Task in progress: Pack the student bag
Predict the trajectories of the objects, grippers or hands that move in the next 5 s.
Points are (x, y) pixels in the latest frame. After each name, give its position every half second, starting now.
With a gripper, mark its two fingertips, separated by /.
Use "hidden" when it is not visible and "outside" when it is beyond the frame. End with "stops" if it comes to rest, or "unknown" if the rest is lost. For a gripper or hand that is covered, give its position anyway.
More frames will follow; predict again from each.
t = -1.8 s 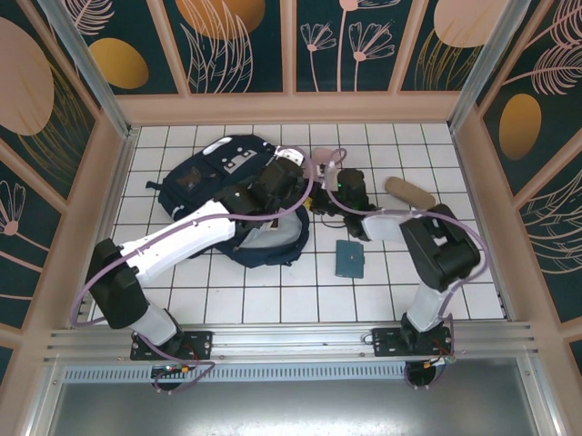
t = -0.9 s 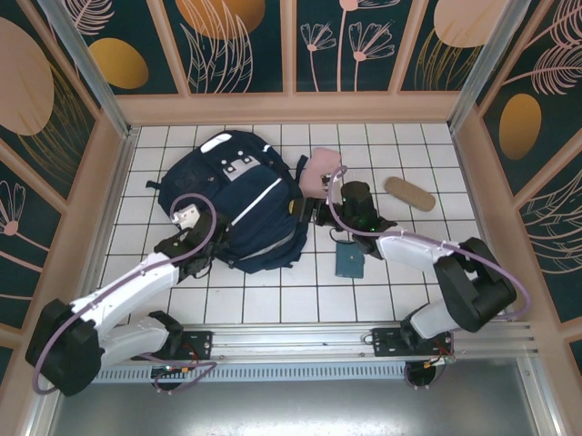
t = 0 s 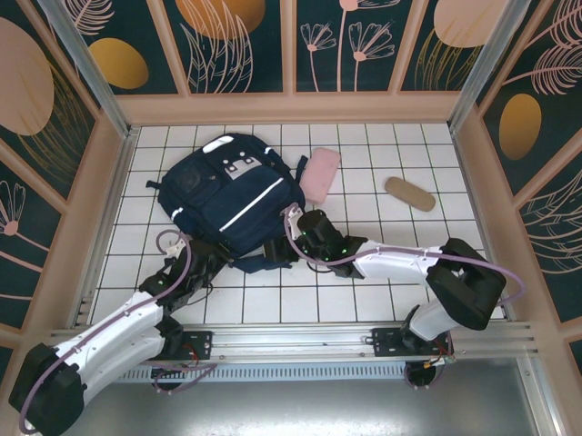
navy blue backpack: (234, 197) (236, 195) (239, 191) (241, 190) (240, 189) (240, 189) (235, 190) (238, 189) (239, 188) (242, 189) (244, 190)
pink pencil case: (319, 174) (321, 174) (324, 171) (326, 169) (326, 169) (326, 169) (325, 169) (326, 169) (326, 169) (328, 167) (331, 163)
robot's left gripper: (212, 263)/(222, 252) (223, 253)/(223, 253) (237, 240)/(237, 239) (239, 235)/(240, 235) (239, 235)/(239, 234) (234, 233)/(234, 232) (216, 232)/(217, 232) (232, 229)/(233, 229) (237, 229)/(237, 229) (239, 230)/(240, 229) (206, 228)/(206, 227)
robot's right gripper: (266, 247)/(281, 240) (258, 251)/(273, 243) (253, 257)/(263, 251) (247, 252)/(258, 248) (250, 247)/(251, 246) (259, 243)/(260, 243) (276, 240)/(284, 239) (245, 242)/(255, 238) (246, 241)/(264, 237) (262, 239)/(262, 239) (298, 234)/(299, 234)

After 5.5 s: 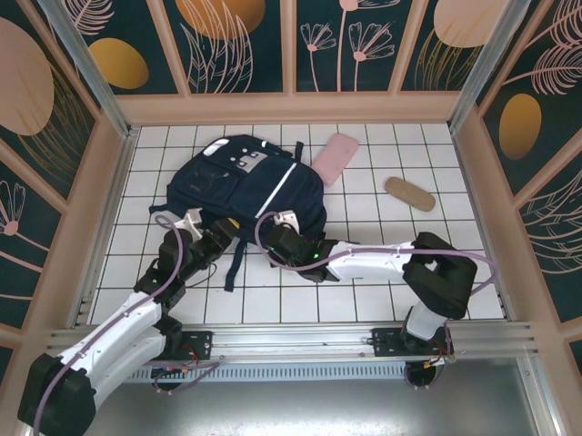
navy blue backpack: (246, 191) (243, 189) (244, 190) (243, 190) (243, 190) (243, 190) (243, 190) (236, 187) stops
robot's left gripper: (230, 232)/(236, 224) (250, 242)/(255, 235) (252, 239)/(252, 239) (246, 239)/(247, 239) (244, 239)/(244, 239) (245, 239)/(245, 239) (245, 239)/(245, 239) (226, 235)/(226, 234) (206, 232)/(214, 222) (259, 240)/(268, 230) (270, 239)/(277, 225)
robot's right gripper: (277, 242)/(278, 242) (266, 243)/(266, 243) (267, 245)/(275, 242) (278, 242)/(278, 242) (265, 237)/(274, 235) (257, 229)/(267, 227) (256, 229)/(257, 229) (291, 218)/(291, 218) (300, 215)/(300, 215) (291, 217)/(291, 217) (295, 223)/(295, 223)

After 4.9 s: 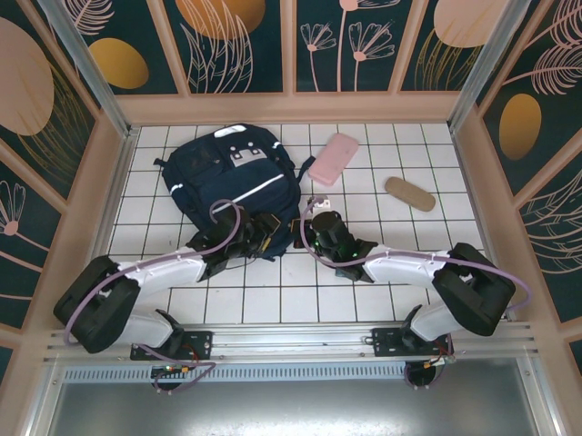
navy blue backpack: (234, 188) (234, 188) (234, 187) (234, 187) (233, 187) (233, 187) (228, 194) (224, 200) stops
robot's left gripper: (269, 238)/(277, 224) (271, 234)/(271, 233) (223, 239)/(224, 236) (269, 239)/(270, 227) (280, 239)/(282, 224) (281, 230)/(281, 229) (247, 239)/(247, 238) (243, 247)/(243, 246) stops
robot's right gripper: (295, 222)/(295, 222) (292, 223)/(292, 223) (293, 220)/(293, 220) (292, 222)/(292, 222) (292, 222)/(292, 222) (294, 228)/(294, 228) (302, 209)/(303, 209) (274, 229)/(281, 224) (255, 251)/(264, 243) (254, 252)/(259, 246) (258, 247)/(259, 247)

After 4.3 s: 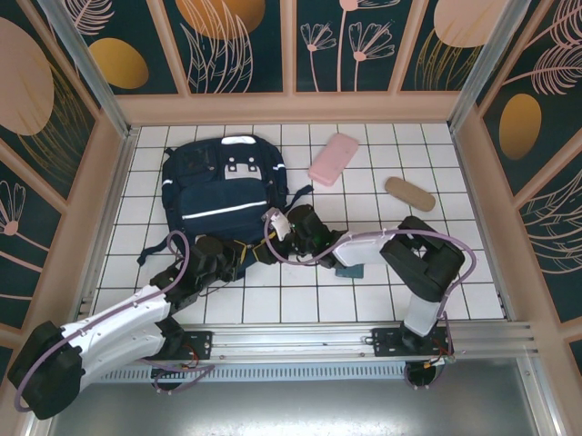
robot's left gripper: (243, 247)/(243, 247) (242, 247)/(242, 246) (240, 243)/(240, 243) (228, 245)/(228, 244) (227, 247)/(227, 246) (234, 242)/(243, 227) (226, 219)/(240, 211) (234, 228)/(248, 220) stops
robot's right gripper: (254, 251)/(262, 244) (257, 249)/(257, 249) (262, 242)/(263, 242) (290, 222)/(291, 222) (291, 202)/(291, 201) (315, 185)/(317, 185) (283, 191)/(291, 189) (270, 181)/(278, 179) (268, 183)/(275, 180) (295, 194)/(303, 192) (272, 185)/(279, 183)

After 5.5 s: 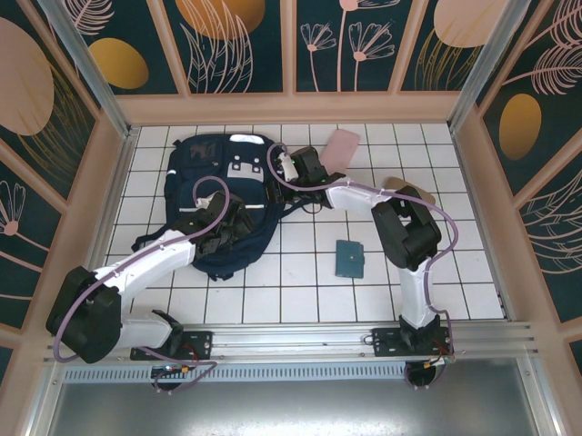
navy blue backpack: (225, 200) (225, 200) (227, 197) (230, 194) (234, 190) (236, 188) stops
robot's left gripper: (230, 230)/(244, 222) (231, 230)/(244, 222) (238, 230)/(251, 221) (248, 220)/(260, 211) (261, 215)/(270, 210) (261, 213)/(272, 208) (260, 214)/(271, 209) (257, 215)/(267, 210) (253, 219)/(263, 213) stops
robot's right gripper: (269, 193)/(277, 191) (275, 194)/(275, 194) (279, 195)/(279, 195) (279, 238)/(279, 238) (302, 206)/(305, 206) (290, 189)/(296, 189) (282, 194)/(286, 195) (287, 198)/(288, 198) (287, 217)/(287, 217) (285, 189)/(293, 186) (284, 202)/(293, 196)

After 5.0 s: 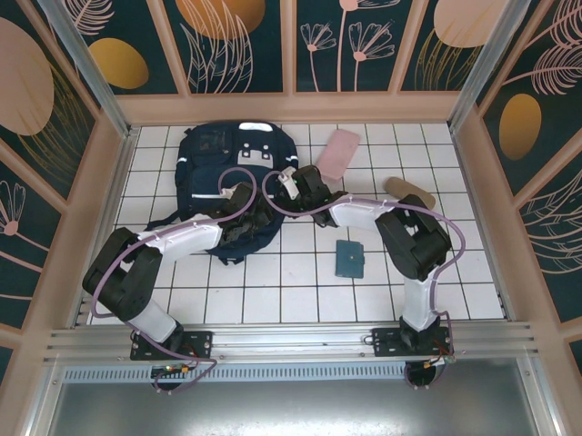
navy blue backpack: (236, 185) (236, 185) (246, 182) (256, 176) stops
robot's left gripper: (254, 219)/(263, 214) (254, 219)/(264, 213) (254, 220)/(264, 214) (248, 215)/(258, 208) (255, 225)/(263, 222) (248, 227)/(259, 226) (246, 218)/(257, 217) (240, 224)/(251, 223) stops
robot's right gripper: (284, 202)/(293, 196) (286, 201)/(287, 200) (284, 220)/(284, 220) (265, 234)/(269, 231) (286, 213)/(297, 211) (283, 212)/(294, 213) (271, 196)/(280, 198) (273, 197)/(282, 202) (277, 198)/(286, 203) (269, 195)/(277, 200) (274, 195)/(274, 195)

